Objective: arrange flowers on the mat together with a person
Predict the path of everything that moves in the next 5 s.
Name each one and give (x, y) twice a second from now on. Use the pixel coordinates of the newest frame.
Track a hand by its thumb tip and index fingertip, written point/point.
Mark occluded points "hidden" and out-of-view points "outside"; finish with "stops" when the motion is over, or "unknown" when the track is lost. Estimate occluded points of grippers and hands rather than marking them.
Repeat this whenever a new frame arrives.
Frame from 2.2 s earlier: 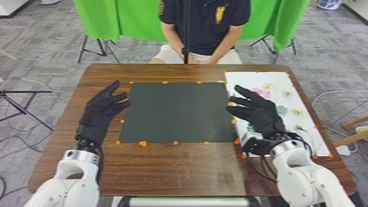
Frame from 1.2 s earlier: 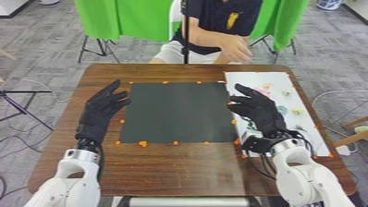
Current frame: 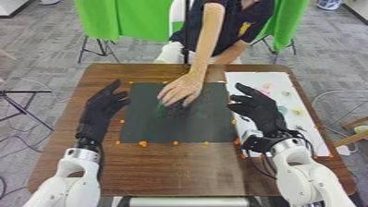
leafy green sprig: (163, 106) (147, 127) (145, 126) stops
right robot hand: (236, 85)/(230, 97) (237, 85)/(230, 97) (236, 86)/(230, 99) (236, 87)/(229, 100) (244, 86)/(237, 100) (275, 89)/(270, 105) (309, 109)/(308, 124) (316, 131)/(323, 142) (311, 140)/(322, 148) (308, 140)/(319, 148) (305, 140)/(316, 147)
human hand on the left: (184, 105)/(164, 105) (178, 112)/(160, 116) (201, 86)/(186, 97) (225, 59)/(213, 77) (213, 50)/(216, 55) (195, 60)/(198, 65) (194, 60)/(196, 65) (194, 60)/(196, 65) (195, 60)/(197, 65) stops

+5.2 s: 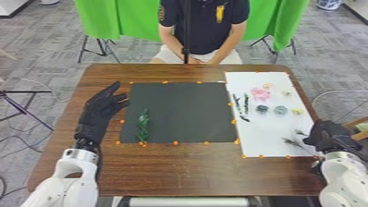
thin branching stem: (301, 143) (264, 111) (196, 95) (177, 112) (173, 120) (170, 124) stops
left robot hand: (118, 83)/(127, 95) (114, 81)/(122, 93) (112, 79)/(121, 92) (113, 74)/(122, 87) (119, 73)/(127, 86) (123, 72)/(131, 85) (118, 74)/(126, 87) (109, 79)/(119, 92) (108, 81)/(118, 93) stops
right robot hand: (304, 140)/(315, 147) (268, 107)/(276, 112) (200, 94)/(206, 98) (177, 109)/(184, 112) (169, 115)/(177, 119) (163, 118)/(170, 122) (156, 114)/(165, 116) (168, 93)/(183, 103) (229, 76)/(233, 87) (260, 84)/(254, 94) (264, 87)/(256, 98)
human hand on the left: (196, 60)/(200, 64) (196, 60)/(200, 64) (196, 60)/(200, 64) (196, 60)/(200, 64) (196, 60)/(200, 64) (196, 60)/(200, 64) (196, 60)/(200, 64) (196, 60)/(200, 64) (196, 60)/(200, 64) (199, 58)/(198, 63) (220, 82)/(217, 87)

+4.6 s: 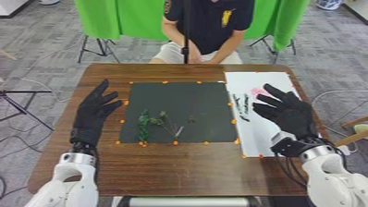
dark forked sprig: (242, 107) (243, 108) (217, 117) (205, 125) stops
dark blue flower: hidden hidden hidden hidden hidden (262, 109) (262, 109) (260, 109) (257, 108) (227, 103) (180, 95)
left robot hand: (106, 81)/(118, 94) (106, 81)/(118, 95) (107, 81)/(118, 95) (108, 82)/(118, 97) (109, 83)/(120, 97) (109, 83)/(120, 97) (110, 81)/(121, 94) (110, 79)/(121, 93) (110, 78)/(121, 92) (110, 74)/(121, 89) (115, 62)/(126, 78)
right robot hand: (265, 86)/(256, 97) (264, 87)/(256, 98) (264, 88)/(255, 98) (263, 89)/(255, 99) (260, 92)/(254, 107) (265, 99)/(264, 106) (262, 101)/(258, 109) (259, 102)/(256, 109) (255, 103)/(255, 110) (224, 100)/(226, 106) (158, 98)/(160, 105)
human hand on the left: (200, 57)/(198, 63) (225, 89)/(222, 93) (215, 107)/(210, 111) (208, 113)/(198, 116) (220, 49)/(218, 55) (197, 60)/(200, 64) (198, 55)/(197, 62) stops
human hand on the right: (205, 62)/(201, 66) outside outside (206, 62)/(202, 66) (207, 62)/(203, 66) (206, 62)/(202, 66) (197, 58)/(193, 63) stops

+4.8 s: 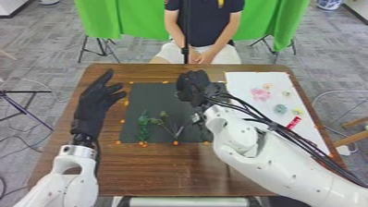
dark blue flower: (180, 95) hidden hidden hidden (136, 132) stops
light blue flower: (281, 110) (281, 110) (281, 110) (281, 110) (281, 110) hidden hidden hidden (204, 67) (148, 103) (147, 108)
left robot hand: (111, 70)/(122, 86) (120, 51)/(131, 67) (122, 49)/(133, 66) (123, 47)/(134, 64) (111, 49)/(123, 66) (94, 56)/(108, 73) (92, 63)/(106, 79) (93, 69)/(106, 85) (94, 73)/(107, 88) (95, 75)/(108, 90) (96, 76)/(109, 91)
right robot hand: (178, 91)/(179, 98) (129, 107)/(132, 116) (127, 105)/(130, 116) (126, 102)/(129, 116) (128, 98)/(130, 99) (173, 66)/(176, 68) (226, 60)/(224, 73) (242, 75)/(237, 88) (245, 79)/(240, 92) stops
human hand on the left: (199, 56)/(198, 62) (199, 56)/(198, 62) (199, 56)/(198, 62) (199, 56)/(198, 62) (200, 55)/(198, 62) (201, 53)/(197, 61) (219, 48)/(216, 55) (271, 92)/(275, 95) (221, 73)/(217, 78) (152, 102)/(145, 104) (149, 109)/(141, 113)

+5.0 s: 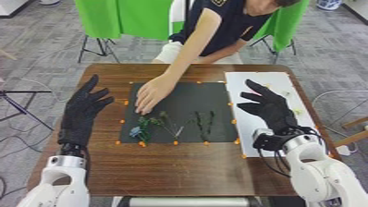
left robot hand: (96, 76)/(109, 91) (98, 78)/(110, 92) (98, 77)/(111, 92) (99, 77)/(112, 92) (100, 76)/(113, 91) (100, 75)/(113, 90) (96, 78)/(109, 92) (91, 80)/(105, 94) (88, 80)/(103, 93) (90, 78)/(104, 91) (92, 78)/(105, 92)
right robot hand: (247, 81)/(240, 94) (247, 83)/(240, 96) (271, 87)/(263, 99) (295, 90)/(286, 101) (302, 97)/(295, 106) (297, 105)/(294, 113) (268, 98)/(267, 104) (214, 89)/(215, 98) (159, 92)/(164, 104) (152, 101)/(158, 114) (152, 103)/(159, 117)
human hand on the left: (149, 109)/(141, 113) (241, 36)/(238, 42) (223, 44)/(221, 50) (205, 52)/(204, 59) (198, 55)/(196, 62) (198, 55)/(195, 62) (197, 57)/(194, 63) (196, 58)/(195, 63) (196, 58)/(198, 63) stops

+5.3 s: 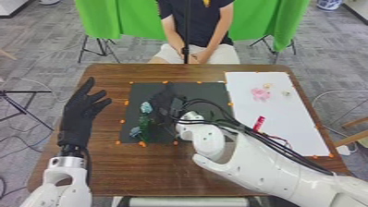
pink flower: (260, 94) (260, 94) hidden hidden hidden hidden (203, 93) (180, 114) (179, 118) stops
left robot hand: (93, 78)/(106, 93) (93, 79)/(106, 93) (93, 82)/(106, 95) (94, 82)/(107, 95) (95, 83)/(108, 96) (96, 83)/(108, 97) (96, 84)/(109, 97) (98, 85)/(110, 98) (99, 86)/(111, 99) (100, 86)/(111, 99) (102, 85)/(114, 98)
right robot hand: (150, 103)/(158, 117) (152, 91)/(156, 109) (189, 43)/(194, 53) (227, 67)/(223, 80) (233, 78)/(228, 91) (231, 81)/(226, 93) (230, 82)/(225, 94) (230, 82)/(225, 94) (232, 81)/(227, 94) (264, 74)/(262, 86) (285, 75)/(279, 83)
human hand on the left: (195, 59)/(198, 64) (195, 60)/(196, 64) (194, 59)/(196, 64) (195, 59)/(196, 64) (219, 63)/(223, 65) (233, 71)/(235, 73) (203, 90)/(198, 94) (186, 95)/(181, 97) (196, 62)/(194, 68) (196, 56)/(195, 63) (198, 56)/(197, 63)
human hand on the right: (194, 56)/(196, 63) (201, 59)/(200, 64) (201, 59)/(199, 65) (200, 59)/(198, 64) (200, 60)/(197, 65) (203, 61)/(199, 65) (206, 60)/(201, 65) (202, 60)/(198, 64) (199, 60)/(195, 64) (198, 57)/(195, 63) (199, 56)/(196, 63)

